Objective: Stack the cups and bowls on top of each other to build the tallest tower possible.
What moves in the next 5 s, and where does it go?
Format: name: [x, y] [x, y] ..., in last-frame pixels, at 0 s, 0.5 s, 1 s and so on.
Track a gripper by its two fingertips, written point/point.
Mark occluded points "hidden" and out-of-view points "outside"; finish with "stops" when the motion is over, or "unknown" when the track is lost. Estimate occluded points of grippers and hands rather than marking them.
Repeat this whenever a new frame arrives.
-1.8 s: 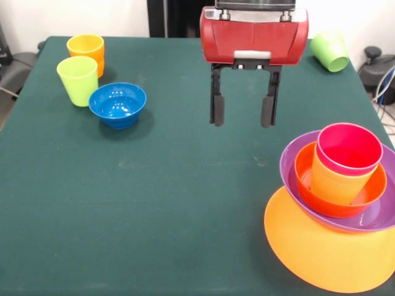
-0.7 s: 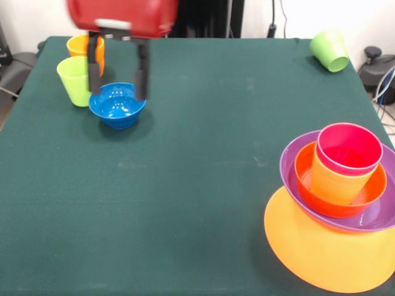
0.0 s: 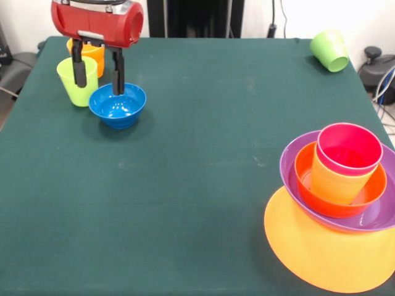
gripper: [81, 86]/[118, 94] [76, 78]/[111, 87] [69, 73]/[102, 83] [79, 78]/[111, 87] [97, 88]/[128, 96] [117, 102]/[147, 108] [136, 114]/[166, 120] [143, 115]/[172, 121] [132, 106]/[160, 114] [114, 98]/[143, 108] [105, 99]/[133, 109]

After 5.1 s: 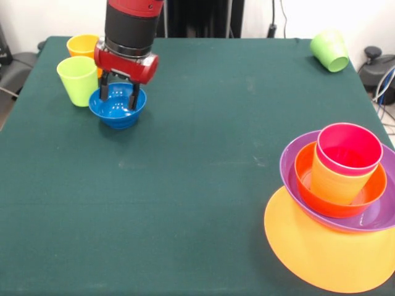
blue bowl: [117, 105] [119, 106] [119, 106] [119, 106] [119, 106] [119, 106] [119, 106] [119, 106] [119, 106] [111, 106] [102, 107]
gripper: [104, 100]/[131, 110] [112, 98]/[139, 107] [113, 96]/[139, 105] [109, 94]/[136, 103] [108, 92]/[136, 101] [116, 95]/[145, 104] [124, 98]/[153, 106] [136, 99]/[164, 107] [134, 98]/[161, 106] [127, 101]/[141, 105] [122, 104]/[131, 108]

